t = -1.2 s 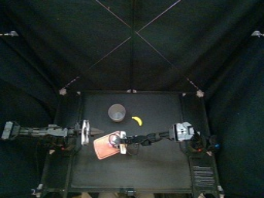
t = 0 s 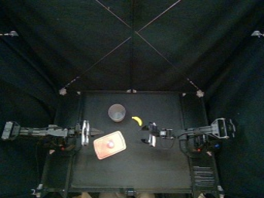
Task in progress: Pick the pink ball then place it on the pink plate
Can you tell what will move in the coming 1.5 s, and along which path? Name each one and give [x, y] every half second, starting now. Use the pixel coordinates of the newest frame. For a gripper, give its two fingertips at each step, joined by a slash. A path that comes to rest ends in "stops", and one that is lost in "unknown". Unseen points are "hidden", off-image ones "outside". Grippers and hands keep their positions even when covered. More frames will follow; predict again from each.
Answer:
right gripper: [141, 129]/[141, 140] [152, 128]/[151, 138] [154, 129]/[154, 138] [154, 129]/[154, 138]

